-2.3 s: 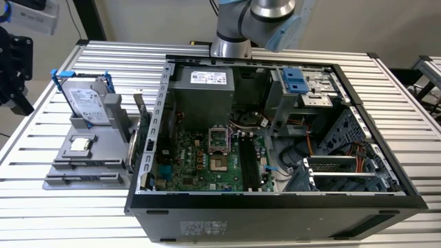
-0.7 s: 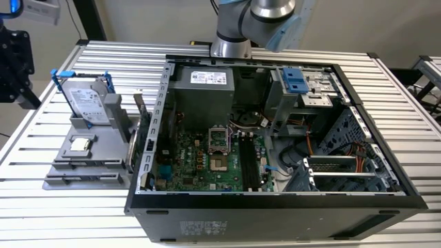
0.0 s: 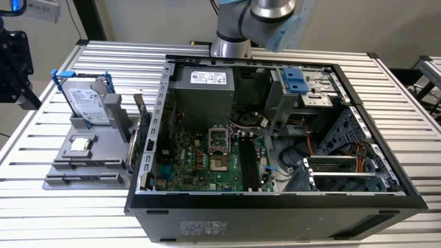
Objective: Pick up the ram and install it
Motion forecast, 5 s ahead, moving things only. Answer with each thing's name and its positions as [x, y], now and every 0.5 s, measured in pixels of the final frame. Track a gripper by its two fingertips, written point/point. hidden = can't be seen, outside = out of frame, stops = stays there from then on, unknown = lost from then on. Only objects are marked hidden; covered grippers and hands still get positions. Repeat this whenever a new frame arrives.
gripper: [34, 106]/[34, 106] [34, 106]/[34, 106] [39, 80]/[17, 124] [39, 80]/[17, 124] [40, 80]/[18, 124] [41, 83]/[20, 127] [44, 87]/[23, 131] [46, 92]/[26, 135] [49, 95]/[29, 138] [52, 98]/[32, 140] [54, 100]/[34, 142]

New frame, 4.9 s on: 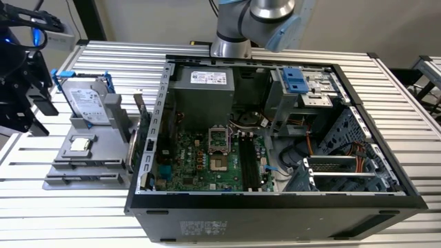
gripper: [54, 100]/[33, 141] [55, 101]/[35, 143] [56, 102]/[35, 143] [57, 103]/[36, 145] [58, 105]/[38, 146] [59, 106]/[39, 148] [61, 109]/[41, 150] [62, 110]/[43, 151] [63, 112]/[44, 153] [65, 114]/[46, 154] [66, 116]/[48, 156]

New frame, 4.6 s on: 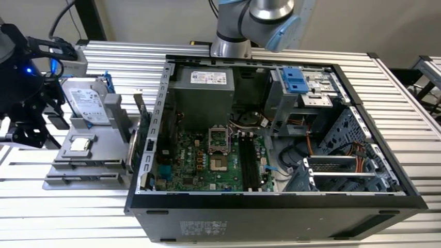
gripper: [65, 114]/[46, 154] [66, 116]/[48, 156] [68, 118]/[50, 158] [70, 121]/[53, 160] [72, 124]/[55, 163] [73, 126]/[57, 165] [74, 130]/[58, 168] [76, 134]/[60, 173] [77, 137]/[62, 176] [78, 140]/[62, 179] [78, 144]/[63, 183]

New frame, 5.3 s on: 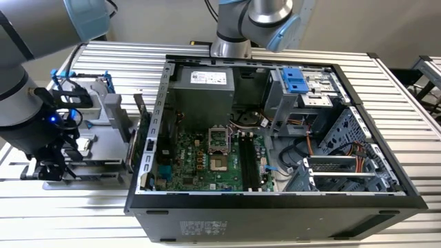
gripper: [78, 146]/[63, 185] [80, 150]/[65, 189] [81, 153]/[66, 192] [82, 155]/[68, 194] [83, 156]/[69, 195] [79, 177]/[79, 177] [79, 177]/[79, 177] [79, 177]/[79, 177] [79, 177]/[79, 177] [78, 176]/[78, 176] [75, 173]/[75, 173]

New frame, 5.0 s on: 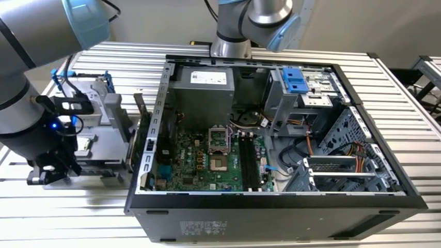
gray RAM stick: [79, 172] [76, 169] [74, 166] [72, 163] [69, 159] [67, 157] [65, 154] [63, 150] [60, 147] [58, 144] [55, 140]
gripper: [75, 173]/[75, 173] [72, 169]/[72, 169] [70, 166]/[70, 166] [67, 162]/[67, 162] [65, 159]/[65, 159] [62, 157]/[62, 157] [59, 153]/[59, 153] [57, 150]/[57, 150] [55, 147]/[55, 147] [52, 144]/[52, 144] [49, 140]/[49, 140]

